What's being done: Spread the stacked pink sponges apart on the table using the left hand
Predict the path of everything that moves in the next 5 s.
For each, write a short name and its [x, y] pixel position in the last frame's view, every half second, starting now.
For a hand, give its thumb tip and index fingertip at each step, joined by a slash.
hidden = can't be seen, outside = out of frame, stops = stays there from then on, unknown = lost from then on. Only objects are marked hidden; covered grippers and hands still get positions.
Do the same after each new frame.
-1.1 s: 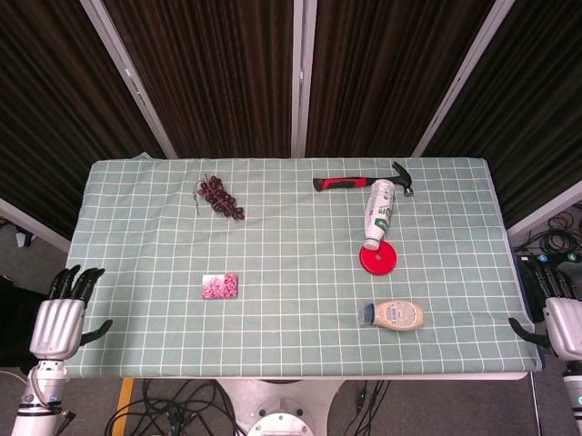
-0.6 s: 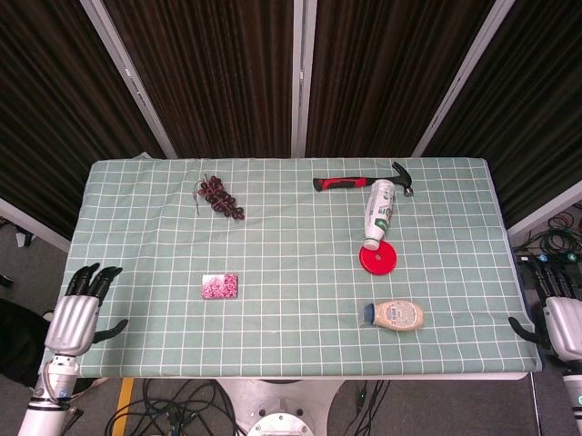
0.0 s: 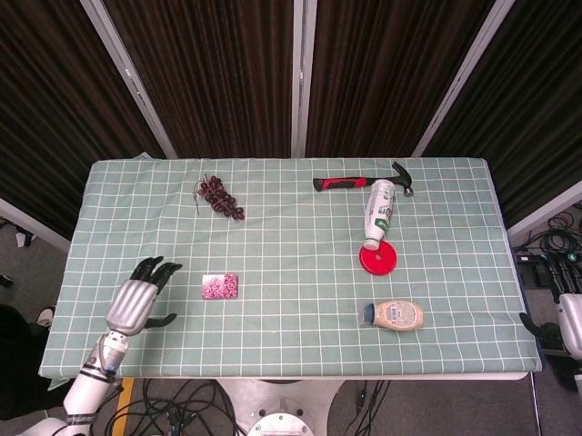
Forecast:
pink patterned sponge: [220, 286] [220, 286] [220, 286] [220, 286] [220, 286] [220, 286] [220, 285] [219, 283] [193, 265] [172, 262] [173, 267]
left robot hand: [176, 315]/[182, 265] [207, 313]/[218, 267] [219, 308]/[230, 265] [223, 303]/[232, 263] [222, 302]/[232, 263] [222, 299]/[231, 264] [223, 297]/[231, 265] [222, 295]/[230, 263] [197, 277]/[202, 244] [176, 273]/[180, 240] [180, 279]/[184, 245]
right robot hand: [520, 313]/[544, 257] [517, 315]/[533, 259] [517, 317]/[531, 261] [518, 318]/[532, 262] [518, 319]/[533, 262] [518, 319]/[532, 263] [517, 318]/[531, 262] [517, 318]/[531, 262] [512, 318]/[528, 262] stops

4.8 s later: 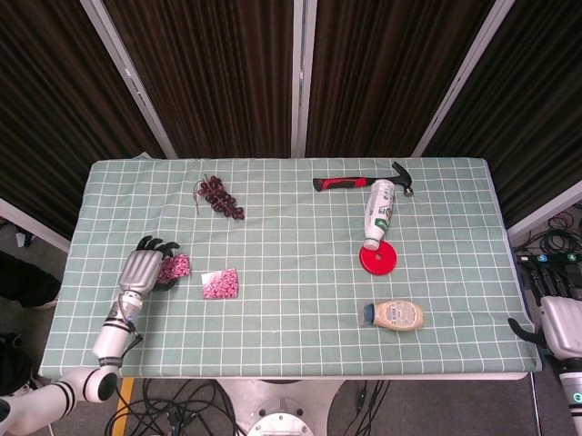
pink patterned sponge: [219, 283] [219, 283] [219, 283] [219, 283] [219, 283] [219, 285] [219, 285] [220, 285] [219, 285] [207, 284] [171, 301]
left robot hand: [176, 279]/[179, 247] [185, 280]/[189, 243] [208, 293]/[215, 252] [224, 303]/[232, 259] [224, 305]/[231, 262] [223, 304]/[230, 262] [223, 300]/[228, 261] [224, 297]/[228, 260] [223, 297]/[227, 260] [211, 297]/[213, 258] [174, 314]/[174, 274]

